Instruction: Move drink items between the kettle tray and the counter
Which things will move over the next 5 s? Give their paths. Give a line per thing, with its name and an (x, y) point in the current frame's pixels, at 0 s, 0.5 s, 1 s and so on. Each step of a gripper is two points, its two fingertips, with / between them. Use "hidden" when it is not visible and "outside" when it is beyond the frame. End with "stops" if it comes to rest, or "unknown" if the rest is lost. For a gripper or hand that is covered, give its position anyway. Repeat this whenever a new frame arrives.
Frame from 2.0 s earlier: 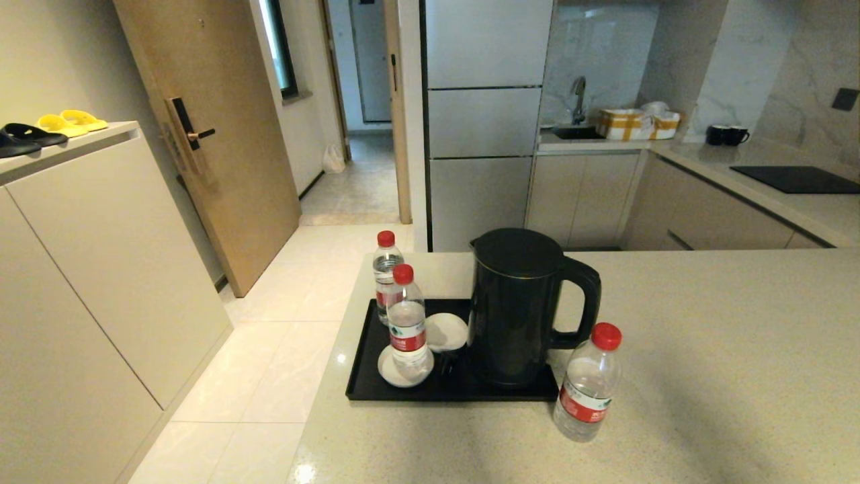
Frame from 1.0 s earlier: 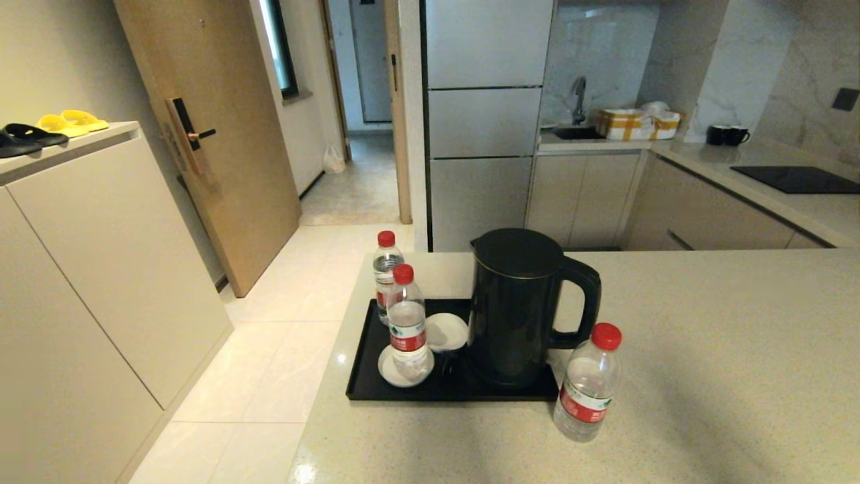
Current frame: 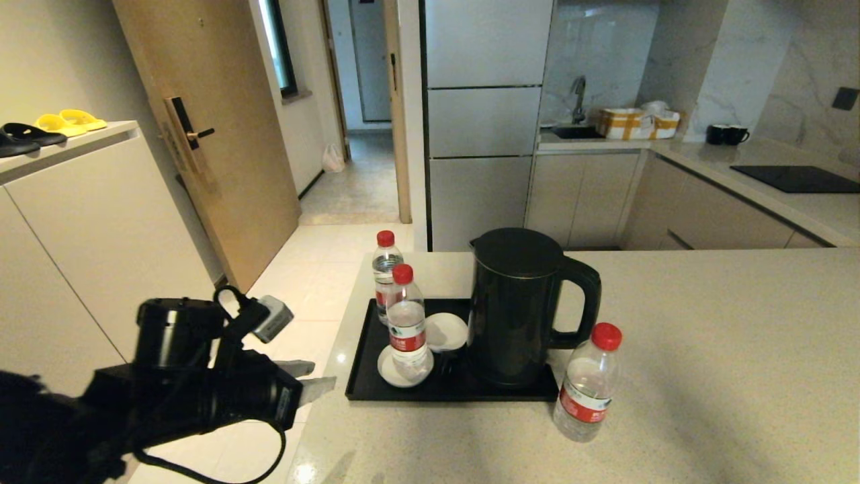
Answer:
clear water bottle with red cap: (407, 324) (407, 324) (407, 324) (407, 324) (408, 323) (408, 323) (408, 321) (407, 307) (406, 293) (469, 342) (506, 382)
robot's left gripper: (314, 359)/(335, 373) (365, 330)/(402, 355) (387, 313)/(432, 341) (389, 314)/(433, 346) (390, 302)/(434, 331) (396, 307)/(426, 327) (401, 309)/(422, 324) (406, 298)/(429, 313) (400, 273)/(428, 288) (472, 338)/(513, 365) (512, 373)/(553, 400)

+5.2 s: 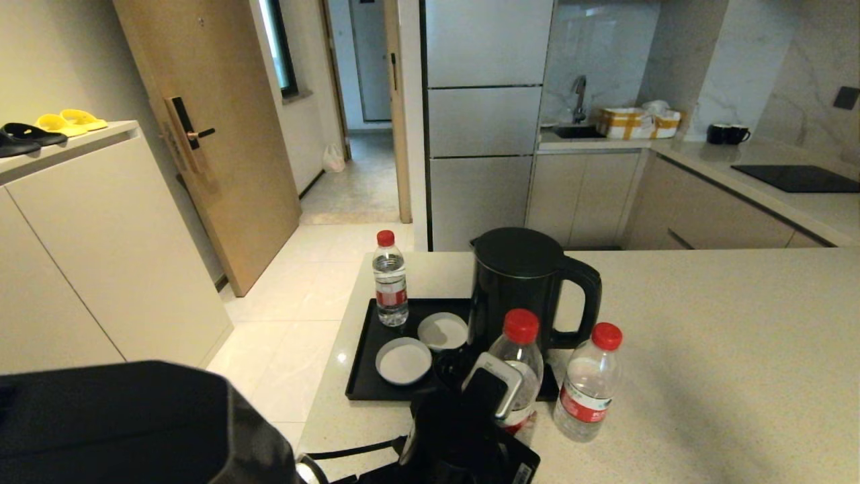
clear water bottle with red cap: (511, 391) (506, 394) (505, 396) (500, 400) (494, 395) stops
robot's left gripper: (503, 381)/(539, 405) (495, 383)/(527, 403) (490, 381)/(521, 397) (482, 386)/(524, 408) (470, 388)/(526, 418) (449, 397)/(513, 435) (417, 397)/(486, 438) (293, 296)/(308, 298) (77, 263)/(82, 262) outside outside

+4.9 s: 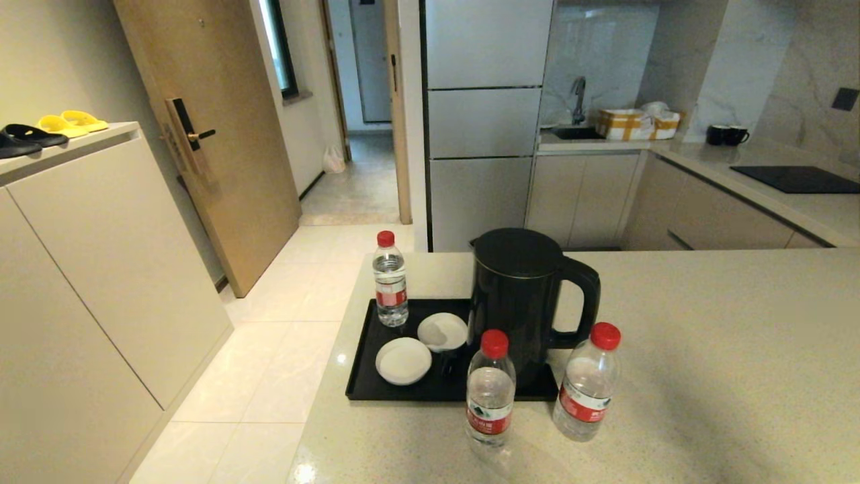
robot's right gripper: outside outside outside outside outside outside outside outside (803, 457)/(804, 455) (692, 463)/(693, 461) (620, 427)/(621, 426)

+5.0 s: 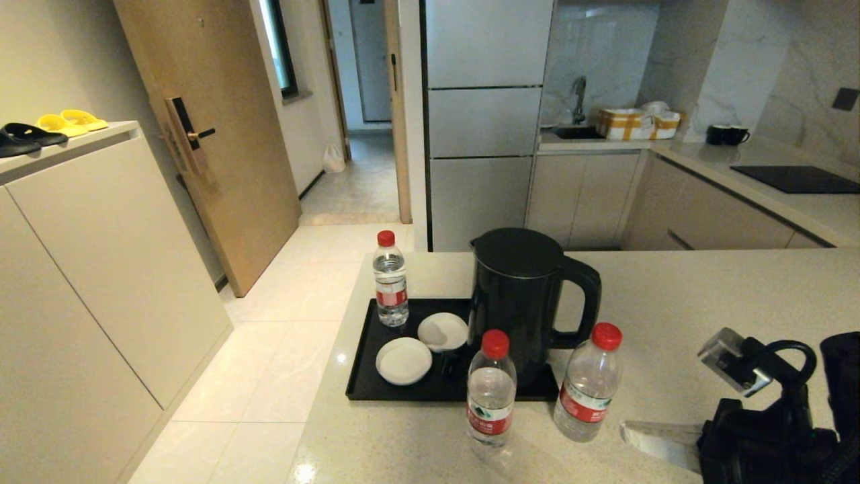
clear water bottle with red cap: (490, 393) (490, 393) (490, 393) (490, 393) (490, 393) (490, 393) (490, 393) (492, 392) (496, 391) (500, 386) (498, 372)
robot's right gripper: (620, 427)/(621, 426) (543, 439)/(544, 437) (527, 436)/(529, 435) (522, 445)/(536, 430) (501, 447)/(538, 412) (481, 436)/(527, 396) (473, 416)/(523, 380) (466, 409)/(516, 375) (478, 403)/(506, 384) (485, 400)/(509, 382) (474, 379)/(501, 360)

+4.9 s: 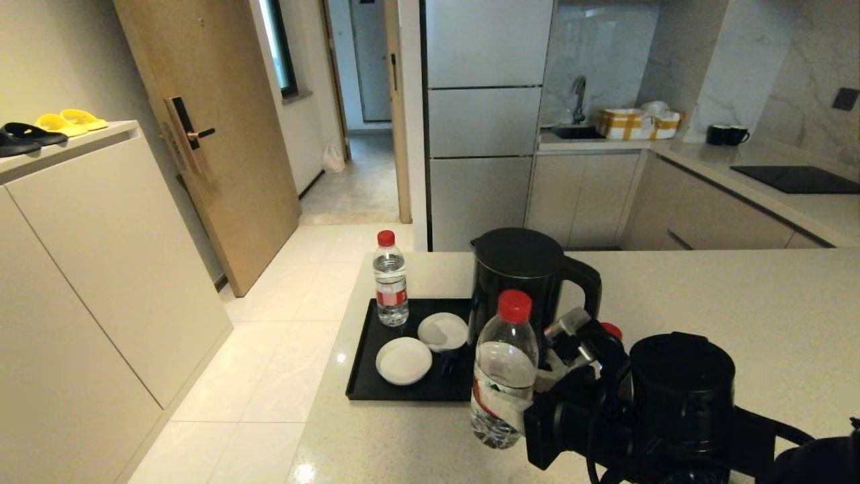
clear water bottle with red cap: (504, 374) (481, 366) (459, 357) (457, 358) (458, 358) (457, 358) (454, 362) (436, 350) (411, 326) (411, 312) (406, 307)
robot's right gripper: (484, 386)/(511, 366) (450, 367)/(477, 348) (438, 368)/(465, 350) (439, 371)/(466, 353) (440, 371)/(467, 353) (440, 370)/(467, 351) (437, 374)/(464, 355) (425, 375)/(452, 356) (398, 329)/(425, 316) (401, 309)/(426, 299) (395, 308)/(419, 299)

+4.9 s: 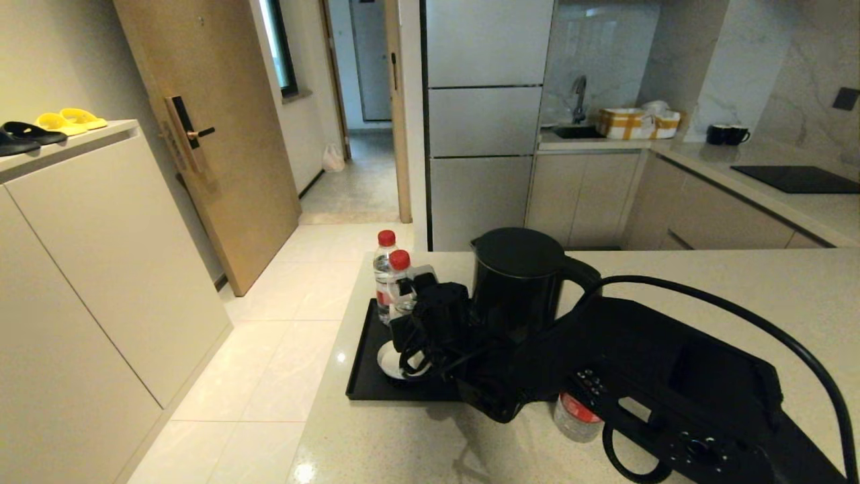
robot's right gripper: (396, 306)/(421, 298) (393, 299)/(419, 292) (389, 304)/(415, 296) (382, 323)/(409, 316) (387, 320)/(413, 314) (391, 314)/(417, 308) (393, 317)/(419, 311) (388, 320)/(426, 311) (383, 321)/(431, 309) (384, 329)/(440, 314) (440, 288)/(509, 272)

